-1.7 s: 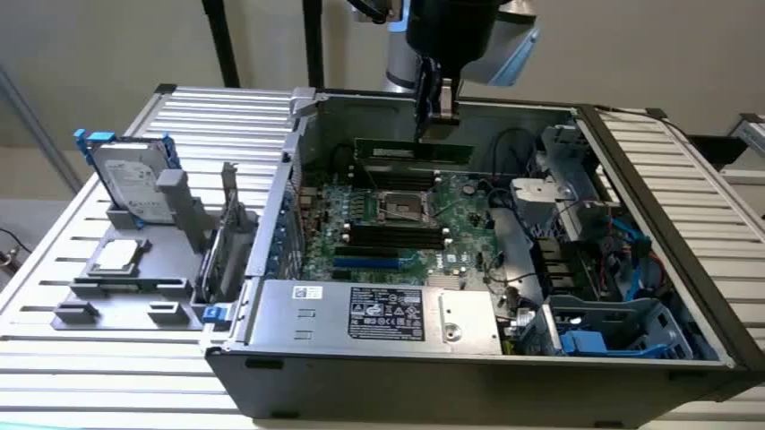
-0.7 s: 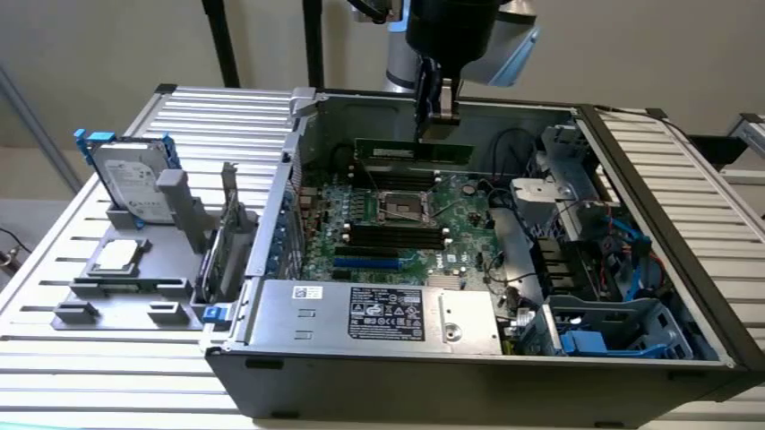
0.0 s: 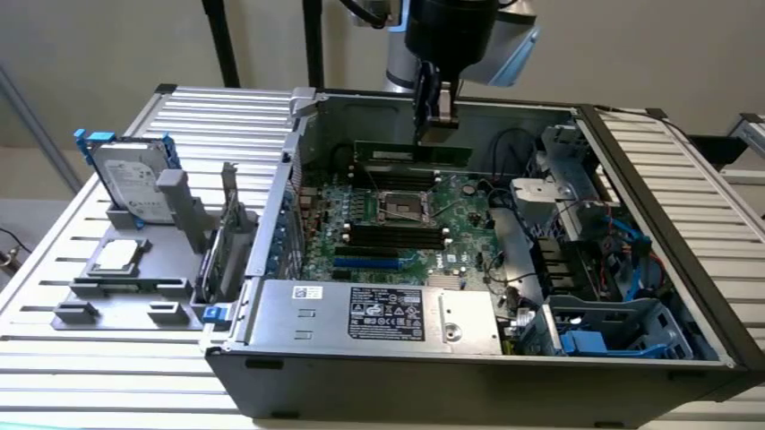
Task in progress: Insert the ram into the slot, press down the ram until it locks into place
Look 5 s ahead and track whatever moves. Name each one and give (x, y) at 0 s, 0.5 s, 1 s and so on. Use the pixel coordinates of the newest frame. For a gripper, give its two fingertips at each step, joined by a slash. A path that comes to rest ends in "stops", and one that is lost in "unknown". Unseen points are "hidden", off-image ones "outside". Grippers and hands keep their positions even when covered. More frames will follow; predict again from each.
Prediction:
green RAM stick: (412, 154) (407, 159) (404, 165) (404, 171) (404, 176) (405, 182) (406, 187) (406, 192) (406, 198) (405, 204) (404, 210)
gripper: (418, 157)/(418, 159) (411, 163)/(411, 165) (409, 169)/(410, 171) (409, 175)/(409, 177) (409, 181)/(409, 183) (410, 187)/(410, 189) (412, 193)/(412, 194) (411, 198)/(412, 200) (411, 204)/(411, 205) (410, 209)/(410, 211) (409, 215)/(409, 217)

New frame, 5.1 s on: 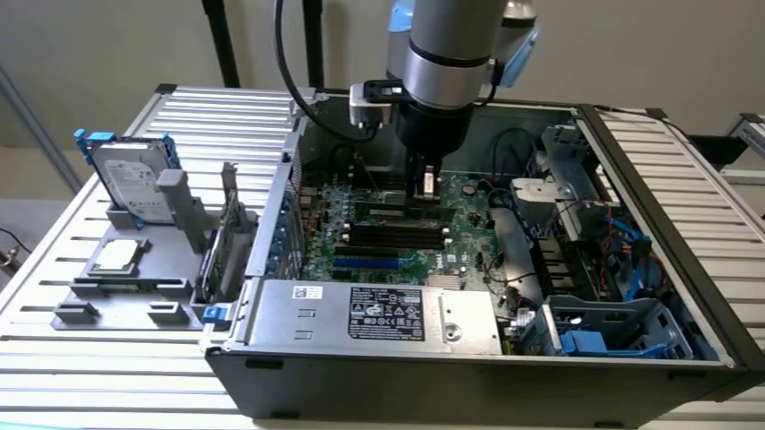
green RAM stick: (404, 211) (403, 217) (402, 222) (400, 226) stops
gripper: (409, 216)/(409, 218) (408, 222)/(408, 224) (407, 227)/(407, 229) (405, 232)/(405, 234) stops

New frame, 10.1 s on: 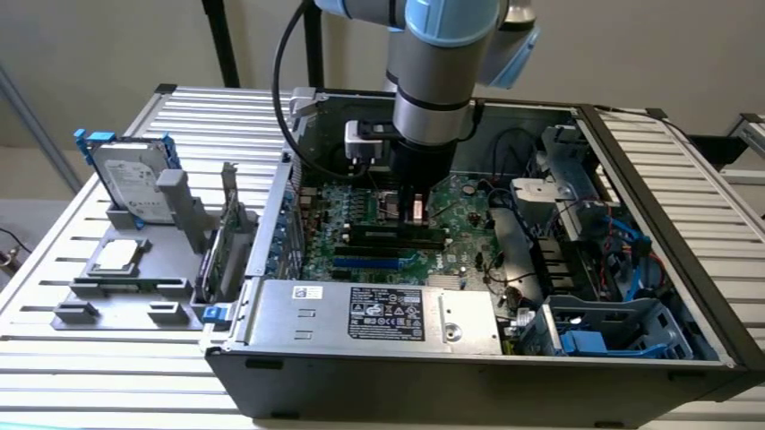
gripper: (401, 239)/(401, 241) (401, 240)/(401, 242) (401, 241)/(401, 242) (401, 236)/(401, 242) (402, 228)/(402, 234) (403, 225)/(403, 226) stops

